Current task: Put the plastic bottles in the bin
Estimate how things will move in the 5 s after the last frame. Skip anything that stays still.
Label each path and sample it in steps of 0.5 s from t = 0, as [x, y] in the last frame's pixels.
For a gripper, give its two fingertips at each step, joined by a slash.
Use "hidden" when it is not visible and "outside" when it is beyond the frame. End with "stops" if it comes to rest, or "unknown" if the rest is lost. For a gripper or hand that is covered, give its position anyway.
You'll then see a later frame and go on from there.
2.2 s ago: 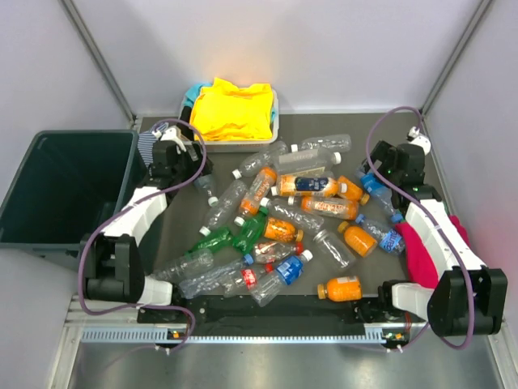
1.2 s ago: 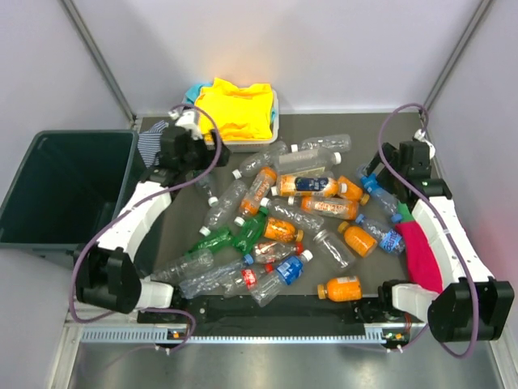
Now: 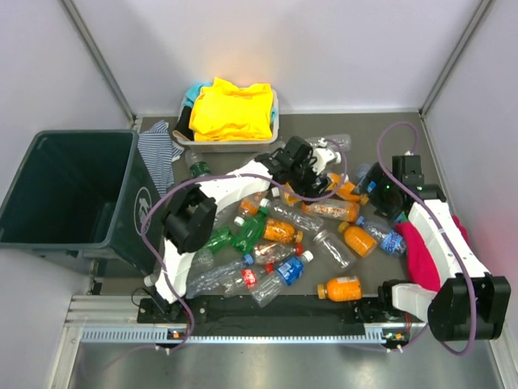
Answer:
orange bottle with navy label: [310, 188] [288, 172] [266, 157] [134, 94] [94, 151] [175, 238] [194, 253] [210, 267] stops
clear bottle with green label: [201, 177] [201, 177] [201, 177] [201, 177] [201, 177] [200, 177] [194, 178] [189, 179] [189, 179] [194, 175] [160, 137]
blue-label bottle with white cap: [281, 277] [281, 278] [282, 279] [282, 279] [282, 279] [283, 280] [291, 286] [299, 293] stops
clear bottle with white cap: [323, 144] [318, 128] [313, 112] [311, 107] stops
robot's left gripper: [303, 180]/[318, 200] [306, 182]/[309, 187] [276, 139]/[287, 145] [126, 125]/[145, 119] [78, 160]/[111, 145] [79, 144]/[119, 130] [149, 101]/[186, 101] [185, 157]/[215, 158] [180, 190]/[206, 182] [191, 194]/[210, 185] [193, 176]/[199, 174]
robot's right gripper: [353, 193]/[375, 211] [353, 192]/[375, 211] [351, 183]/[372, 201] [342, 175]/[363, 191] [336, 172]/[358, 188] [336, 171]/[358, 187] [335, 164]/[358, 179] [294, 178]/[319, 178] [294, 179]/[319, 179] [295, 180]/[320, 179] [296, 173]/[322, 173]

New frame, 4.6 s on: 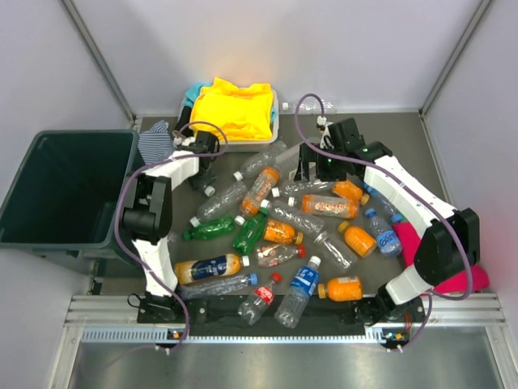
clear bottle with green label: [197, 172] [147, 124] [97, 75] hidden hidden hidden hidden hidden hidden hidden [104, 231]
robot's left gripper: [198, 188]/[205, 184] [191, 154]/[198, 151] [137, 102]/[148, 98] [76, 166]/[101, 151] [101, 158]/[136, 144] [192, 160]/[223, 164] [204, 217]/[232, 218] [212, 222]/[238, 223] [209, 225]/[235, 226] [231, 219]/[256, 221] [242, 232]/[260, 235]
robot's right gripper: [295, 180]/[321, 179] [296, 170]/[322, 170] [296, 155]/[323, 155] [293, 153]/[319, 153] [297, 159]/[324, 161] [305, 171]/[332, 175] [308, 178]/[334, 184] [310, 178]/[336, 185] [311, 178]/[337, 185] [311, 181]/[337, 189] [316, 183]/[342, 191]

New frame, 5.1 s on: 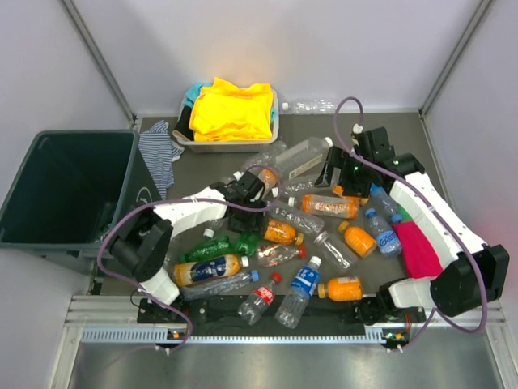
green bottle: [250, 233] [243, 192] [180, 119] [115, 152] hidden hidden hidden hidden hidden hidden hidden
small orange bottle: [282, 233] [282, 233] [282, 233] [282, 233] [282, 233] [282, 233] [282, 233] [282, 234] [281, 238] [280, 235] [267, 229]
robot's left gripper: [243, 232]/[261, 235] [235, 205]/[254, 207] [162, 105]/[185, 100] [81, 135]/[104, 125] [72, 147]/[109, 129] [177, 130]/[210, 131] [262, 193]/[285, 211] [275, 215]/[292, 235] [275, 228]/[287, 242] [276, 228]/[289, 240] [253, 216]/[269, 225]
robot's right gripper: [317, 184]/[342, 192] [319, 185]/[345, 194] [320, 185]/[346, 193] [320, 183]/[346, 191] [319, 183]/[345, 191] [319, 183]/[345, 191] [320, 183]/[346, 191] [329, 181]/[355, 191] [335, 177]/[361, 188] stops

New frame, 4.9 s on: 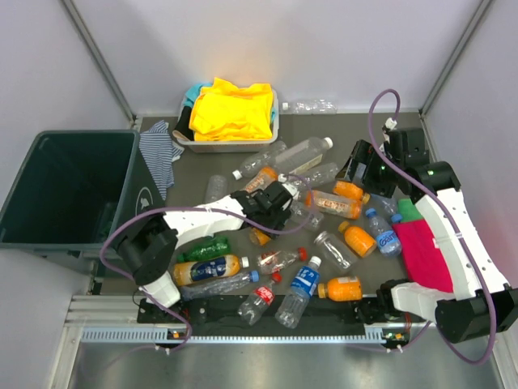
clear bottle with red cap: [281, 259] [281, 259] [281, 259] [281, 259] [281, 259] [281, 259] [281, 259] [279, 259] [269, 237] [221, 167] hidden
clear bottle with white cap: [293, 211] [287, 217] [281, 223] [281, 223] [282, 223] [282, 223] [282, 223] [282, 221] [285, 209] [287, 209] [284, 216]
robot's left gripper: [260, 222]/[275, 232] [211, 149]/[232, 150] [123, 112]/[149, 103] [61, 152]/[100, 131] [163, 125]/[198, 125] [261, 209]/[283, 228] [266, 239]/[284, 256] [269, 254]/[277, 260] [263, 238]/[266, 239] [231, 156]/[237, 156] [120, 120]/[127, 117]
robot's right gripper: [338, 177]/[364, 187] [334, 169]/[360, 180] [331, 167]/[356, 178] [330, 166]/[354, 178] [329, 170]/[354, 181] [329, 179]/[354, 189] [336, 176]/[363, 187] stops

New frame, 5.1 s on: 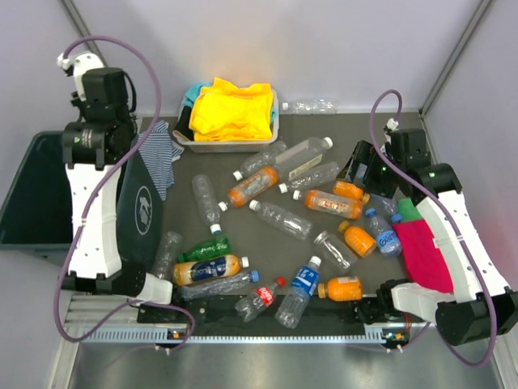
blue-label bottle with white cap: [299, 293] [299, 293] [299, 293] [299, 293] [299, 293] [299, 293] [299, 293] [300, 285] [304, 263] [245, 178] [165, 132]
clear bottle with white cap: [282, 220] [272, 235] [263, 248] [259, 252] stops
robot's left gripper: [99, 123]/[106, 119] [70, 148]/[106, 130] [127, 135]/[165, 129] [227, 158]/[258, 168] [283, 224]/[305, 243] [305, 252]/[328, 268] [301, 266]/[322, 278] [296, 272]/[314, 283] [308, 243]/[321, 250] [239, 155]/[253, 157] [138, 95]/[157, 91]
robot's right gripper: [339, 177]/[365, 188] [338, 176]/[364, 187] [332, 176]/[357, 186] [333, 178]/[358, 189] [337, 175]/[364, 186] [356, 160]/[385, 171] [357, 168]/[386, 179] stops

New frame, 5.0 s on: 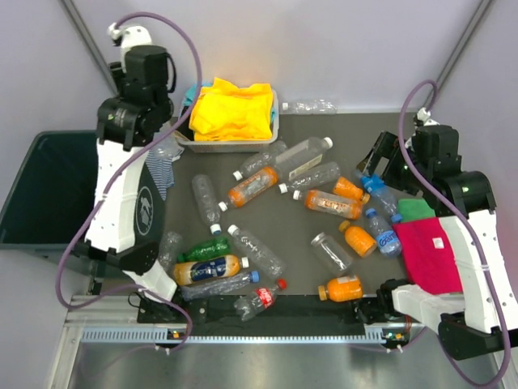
blue-label bottle with white cap: [159, 128] hidden hidden hidden [105, 212] stops
clear wide-mouth bottle: [332, 254] [332, 254] [332, 254] [332, 254] [332, 254] [330, 254] [328, 254] [307, 224] [289, 192] [276, 181] [247, 158]
robot's left gripper: [130, 95]/[148, 90] [32, 117]/[54, 106] [37, 134]/[79, 118] [145, 109]/[184, 110] [239, 157]/[268, 167] [249, 171]/[276, 179] [251, 180]/[277, 189] [262, 203]/[284, 208] [273, 194]/[293, 193] [278, 185]/[290, 184] [234, 156]/[254, 154]
robot's right gripper: [359, 166]/[389, 178] [354, 164]/[383, 175] [352, 163]/[381, 175] [351, 184]/[379, 197] [321, 232]/[349, 237] [311, 246]/[338, 247] [312, 247]/[329, 248] [293, 213]/[310, 216] [274, 169]/[286, 176] [268, 161]/[281, 173] [309, 144]/[324, 161]

